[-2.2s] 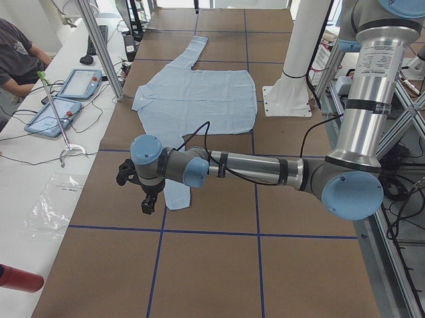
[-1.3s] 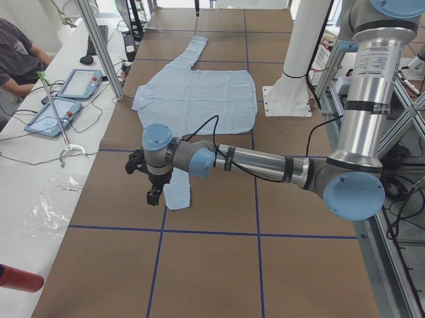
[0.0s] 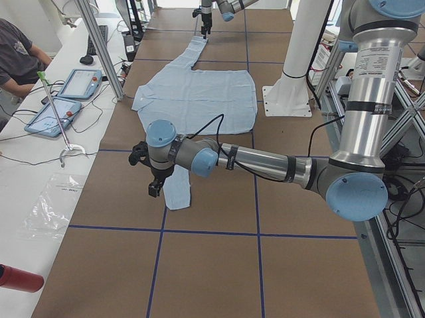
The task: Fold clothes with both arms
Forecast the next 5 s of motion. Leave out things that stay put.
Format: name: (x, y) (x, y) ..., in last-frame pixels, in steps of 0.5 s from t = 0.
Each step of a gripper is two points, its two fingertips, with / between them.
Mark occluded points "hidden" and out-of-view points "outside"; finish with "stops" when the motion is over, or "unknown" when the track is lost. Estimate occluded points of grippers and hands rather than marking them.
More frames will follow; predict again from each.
robot's left gripper: (157, 194)/(169, 175) (157, 194)/(169, 175) (157, 192)/(169, 174) (159, 192)/(171, 174) (160, 193)/(172, 175) (162, 191)/(174, 173) (163, 191)/(175, 173) (163, 190)/(175, 172) (164, 189)/(176, 171) (166, 192)/(178, 175) (174, 203)/(182, 185)
robot's right gripper: (205, 40)/(209, 36) (205, 40)/(209, 36) (203, 42)/(207, 38) (204, 42)/(206, 40) (203, 40)/(203, 40) (194, 39)/(194, 39) (180, 57)/(180, 57) (167, 84)/(168, 84) (169, 95)/(169, 95) (173, 104)/(181, 101) (183, 93)/(193, 89)

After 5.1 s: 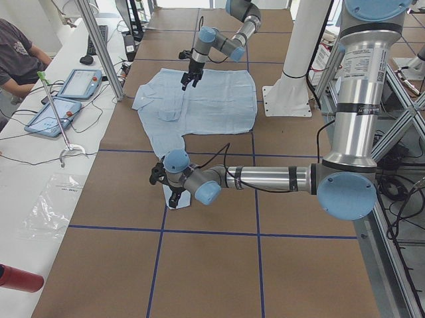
light blue shirt: (191, 112) (191, 112) (191, 112) (191, 111) (191, 111) (193, 107) (195, 104) stops
robot's left gripper: (176, 204)/(183, 186) (184, 208)/(189, 191) (187, 208)/(191, 194) (189, 204)/(190, 202) (187, 185)/(187, 184) (191, 129)/(191, 129) (191, 84)/(191, 84) (186, 70)/(186, 70) (187, 68)/(186, 65) (192, 64)/(189, 49) (200, 72)/(198, 56)
robot's right gripper: (184, 91)/(193, 88) (187, 85)/(196, 82) (187, 85)/(196, 82) (186, 84)/(195, 81) (186, 84)/(195, 81) (187, 76)/(194, 72) (188, 65)/(194, 61) (188, 64)/(195, 60) (189, 64)/(196, 59) (201, 66)/(207, 62) (223, 77)/(229, 73)

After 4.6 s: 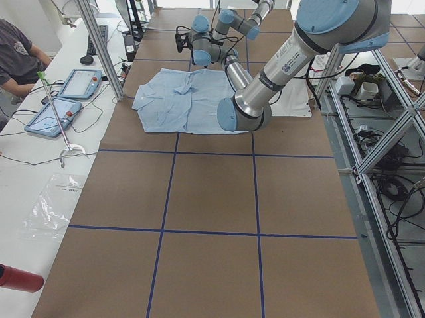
robot's left gripper: (193, 64)/(191, 49) (201, 74)/(199, 58) (202, 78)/(199, 62) (202, 79)/(200, 64) (202, 79)/(200, 64) (202, 79)/(200, 64) (207, 94)/(204, 79) (231, 115)/(227, 102) (246, 129)/(241, 118) (251, 134)/(247, 125) (252, 131)/(250, 128)
robot's right gripper: (206, 69)/(212, 65) (228, 76)/(234, 71) (241, 74)/(248, 69) (242, 75)/(248, 70) (242, 75)/(247, 71) (243, 74)/(244, 73) (244, 69)/(244, 69) stops

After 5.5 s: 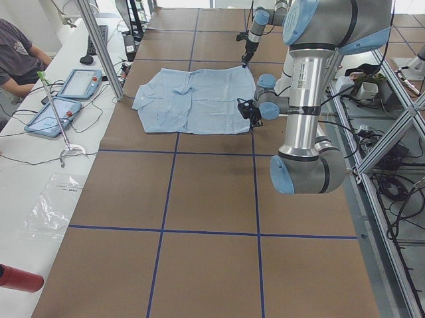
light blue shirt: (197, 101) (200, 99) (203, 96) (202, 96) (196, 98) (189, 100) (185, 101) (183, 101) stops
robot's left gripper: (251, 128)/(251, 128) (251, 122)/(251, 122) (261, 108)/(261, 108) (259, 93)/(259, 93) (232, 93)/(232, 93) (203, 97)/(203, 97) (182, 108)/(182, 108) (163, 124)/(163, 124) (156, 130)/(156, 130) (155, 133)/(155, 131) (155, 134)/(154, 125)
robot's right gripper: (244, 69)/(244, 69) (242, 66)/(242, 66) (247, 58)/(247, 58) (248, 47)/(248, 47) (226, 45)/(226, 45) (201, 42)/(201, 42) (181, 53)/(181, 53) (172, 64)/(172, 64) (169, 66)/(169, 66) (167, 68)/(169, 67) (173, 67)/(182, 64)

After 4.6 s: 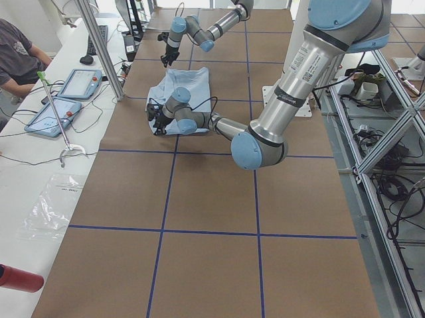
light blue shirt: (181, 103) (181, 103) (181, 103) (181, 103) (185, 100) (189, 98) (197, 95) (214, 91) (222, 89) stops
robot's left gripper: (155, 134)/(155, 129) (155, 133)/(154, 124) (155, 132)/(154, 123) (155, 132)/(154, 123) (155, 132)/(154, 123) (155, 133)/(154, 124) (155, 132)/(154, 123) (158, 127)/(157, 118) (185, 119)/(184, 109) (214, 122)/(210, 110) (220, 122)/(217, 112)
robot's right gripper: (166, 68)/(170, 66) (180, 68)/(189, 64) (196, 68)/(204, 65) (200, 72)/(208, 68) (203, 73)/(206, 72) (206, 69)/(206, 69) (235, 64)/(235, 64) (270, 67)/(271, 64) (267, 67)/(272, 60) (234, 63)/(243, 59) (229, 64)/(238, 59)

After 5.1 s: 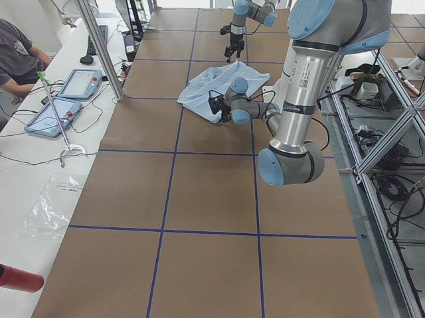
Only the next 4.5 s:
light blue shirt: (222, 89) (215, 93) (207, 97) (199, 101) (193, 103) stops
robot's left gripper: (220, 121)/(217, 112) (216, 118)/(216, 117) (179, 116)/(179, 116) (150, 111)/(150, 111) (154, 112)/(153, 103) (161, 112)/(161, 102) stops
robot's right gripper: (229, 64)/(237, 59) (228, 66)/(237, 61) (228, 66)/(237, 61) (226, 69)/(235, 65) (220, 81)/(229, 76) (230, 90)/(234, 82) (239, 95)/(238, 84) (237, 95)/(235, 84) (232, 89)/(230, 78) (233, 79)/(231, 69)

